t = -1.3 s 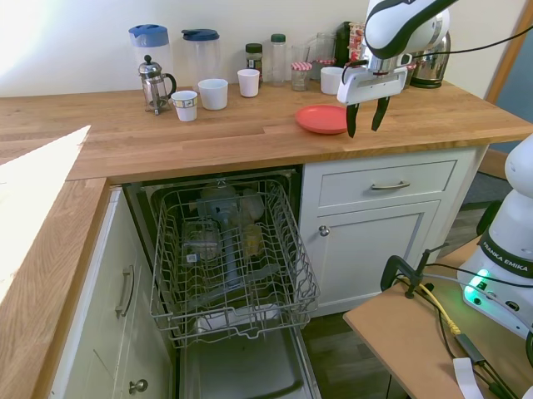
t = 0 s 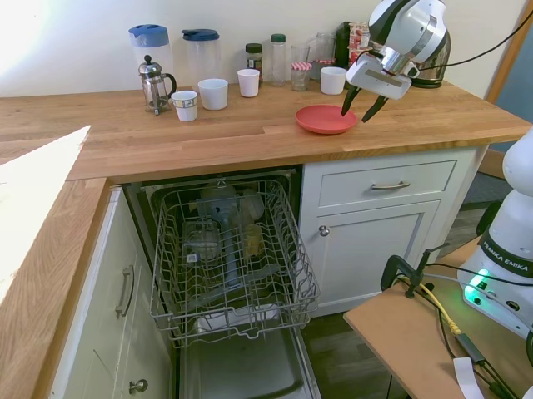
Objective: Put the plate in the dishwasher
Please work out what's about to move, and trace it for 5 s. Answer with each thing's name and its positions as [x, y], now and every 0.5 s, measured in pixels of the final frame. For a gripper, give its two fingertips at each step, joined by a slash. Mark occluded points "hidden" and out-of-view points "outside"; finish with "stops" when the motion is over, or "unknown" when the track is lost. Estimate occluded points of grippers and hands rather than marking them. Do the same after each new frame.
red plate: [326, 119] [326, 119] [321, 119] [317, 120] [317, 126] [295, 92] [267, 116] [237, 169] [213, 233] hidden [210, 277]
robot gripper: [343, 116]/[364, 121] [338, 117]/[356, 124] [340, 121]/[351, 125] [342, 124]/[346, 125] [341, 123]/[343, 123] [319, 80]/[322, 79] [285, 98]/[287, 99] [244, 147]/[245, 150] [208, 208]/[208, 213] [187, 249]/[185, 254] [185, 243]/[177, 268]

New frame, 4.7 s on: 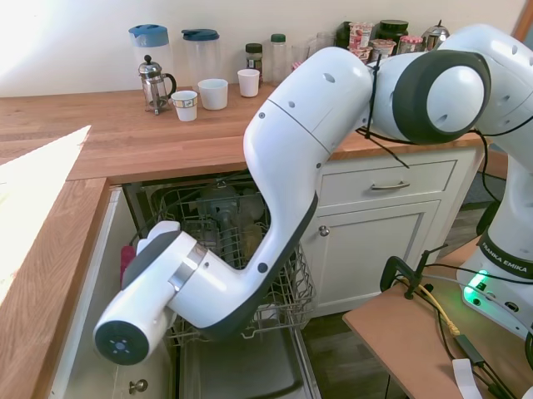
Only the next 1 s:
red plate: hidden [210, 278] [205, 288]
robot gripper: [180, 263]/[177, 268] [188, 234]/[177, 267] [200, 229]/[185, 262]

